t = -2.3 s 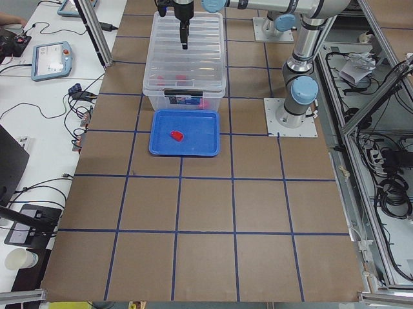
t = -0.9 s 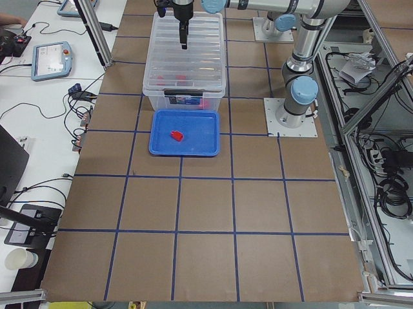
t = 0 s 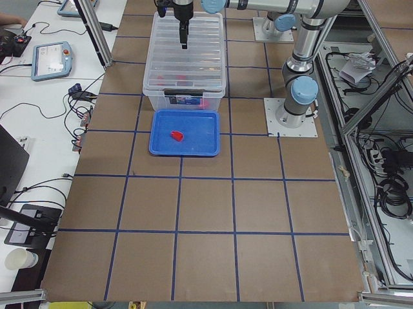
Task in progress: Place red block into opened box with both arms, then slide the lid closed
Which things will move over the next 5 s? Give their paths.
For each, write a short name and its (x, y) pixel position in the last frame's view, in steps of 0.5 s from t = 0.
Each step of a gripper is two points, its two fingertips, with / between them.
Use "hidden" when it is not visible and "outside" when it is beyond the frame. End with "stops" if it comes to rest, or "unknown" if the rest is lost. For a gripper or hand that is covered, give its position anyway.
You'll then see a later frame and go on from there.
red block: (177, 136) (177, 136) (177, 136) (177, 136) (177, 136) (177, 136) (177, 136) (177, 136) (173, 130) (168, 122) (166, 111)
clear ribbed box lid: (186, 49) (187, 40) (187, 32) (187, 28) (188, 23) stops
robot's left gripper: (185, 49)/(186, 36) (185, 50)/(186, 36) (185, 50)/(186, 37) (183, 49)/(185, 36) (179, 68)/(183, 54) (178, 108)/(183, 92) (177, 135)/(183, 119) (176, 142)/(182, 127) (176, 139)/(180, 130) (169, 131)/(172, 126) (162, 107)/(165, 102)
robot's right gripper: (186, 17)/(188, 7) (187, 12)/(188, 1) (187, 2)/outside outside outside outside outside outside outside outside outside

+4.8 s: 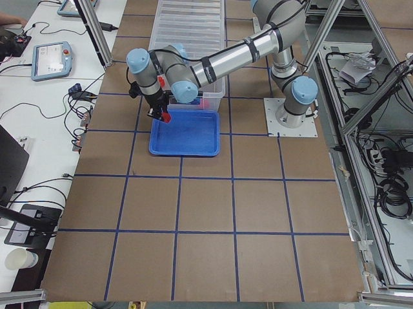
red block: (165, 117) (168, 102) (172, 87) (177, 80) (181, 86) hidden hidden hidden hidden hidden hidden
clear ribbed box lid: (188, 23) (188, 23) (188, 23) (188, 23) (188, 23) (188, 23) (188, 23) (188, 24) (187, 30) (186, 41) (186, 45)
robot's left gripper: (163, 122)/(167, 117) (165, 85)/(168, 80) (176, 79)/(178, 74) (178, 88)/(180, 83) (182, 92)/(182, 88) (184, 95)/(184, 91) (179, 92)/(179, 82) (174, 66)/(175, 53) (186, 48)/(187, 34) (188, 51)/(191, 38) (187, 52)/(190, 38)
robot's right gripper: outside outside outside outside outside outside outside outside outside (193, 6)/outside (191, 10)/(191, 1)

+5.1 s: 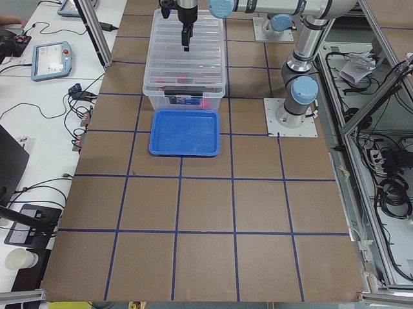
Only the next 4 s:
robot's right gripper: (190, 10)/(190, 1) outside outside stops

